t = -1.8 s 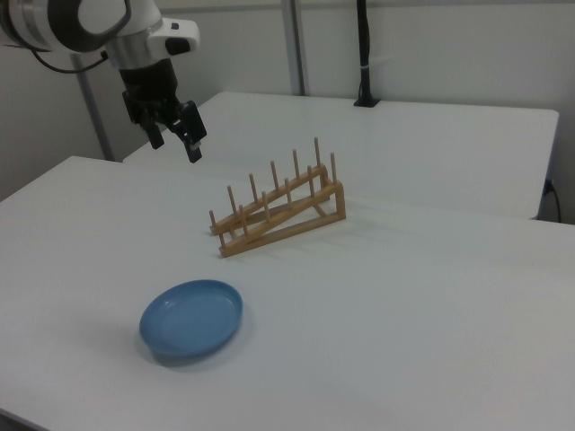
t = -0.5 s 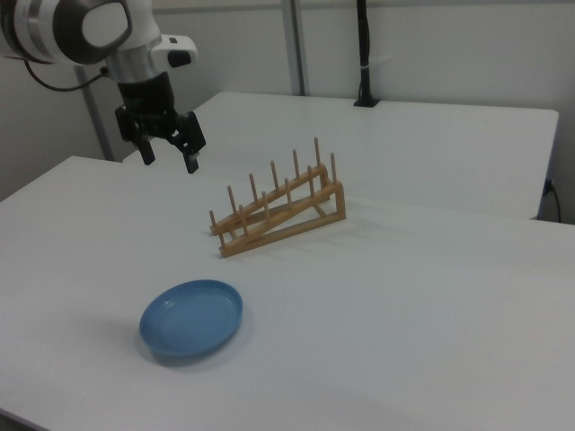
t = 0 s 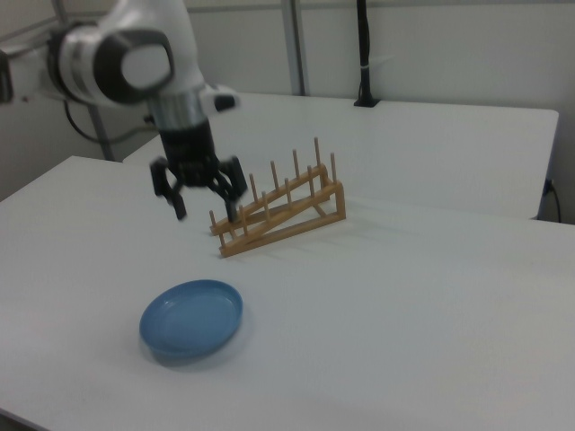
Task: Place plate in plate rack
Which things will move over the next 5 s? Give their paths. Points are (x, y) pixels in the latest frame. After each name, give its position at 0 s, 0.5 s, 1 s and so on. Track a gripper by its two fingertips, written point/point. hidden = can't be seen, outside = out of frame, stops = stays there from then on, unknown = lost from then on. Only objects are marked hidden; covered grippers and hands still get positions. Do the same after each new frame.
blue plate: (191, 318) (191, 318) (191, 318) (191, 307) (220, 257) (255, 199) (291, 142) (293, 94) (291, 86) (290, 116) (292, 125)
gripper: (232, 217)/(185, 216) (250, 298)/(208, 292) (251, 329)/(221, 320) (233, 326)/(228, 323) (240, 304)/(238, 303) (274, 242)/(271, 241) (328, 136)/(326, 136) (326, 77)/(324, 77) (315, 73)/(313, 74) (313, 111)/(311, 112) (316, 129)/(315, 129)

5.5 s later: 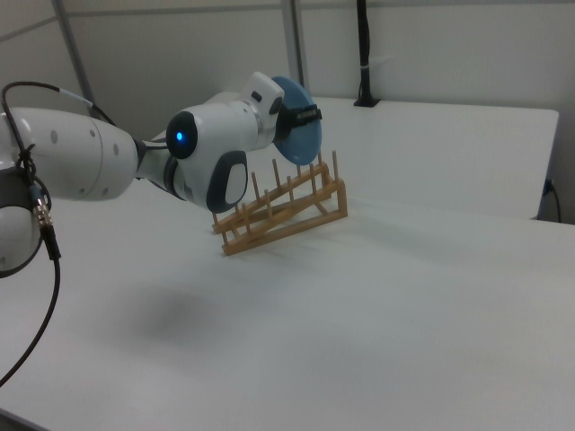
blue plate: (296, 120) (295, 122) (295, 123) (296, 124) (297, 124) (297, 126) (296, 133) (298, 143) (299, 149) (301, 155) (302, 160)
gripper: (320, 114)/(318, 115) (324, 115)/(322, 115) (318, 121)/(316, 121) (319, 131)/(317, 131) (323, 127)/(321, 127) (319, 120)/(318, 121) (320, 128)/(318, 129) (321, 137)/(319, 138) (330, 134)/(310, 138) (328, 94)/(295, 95) (311, 89)/(270, 83)

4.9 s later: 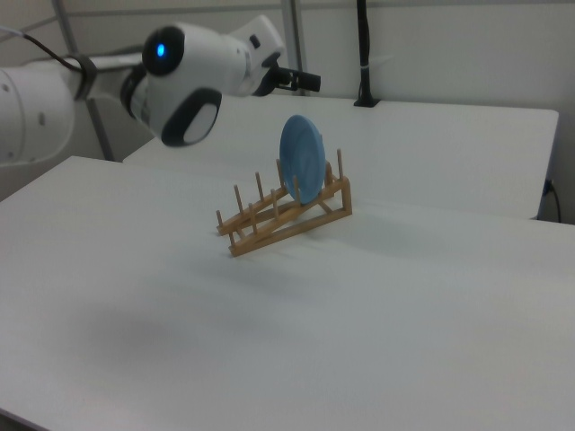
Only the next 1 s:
gripper: (318, 85)/(280, 81) (262, 123)/(216, 110) (165, 156)/(123, 136)

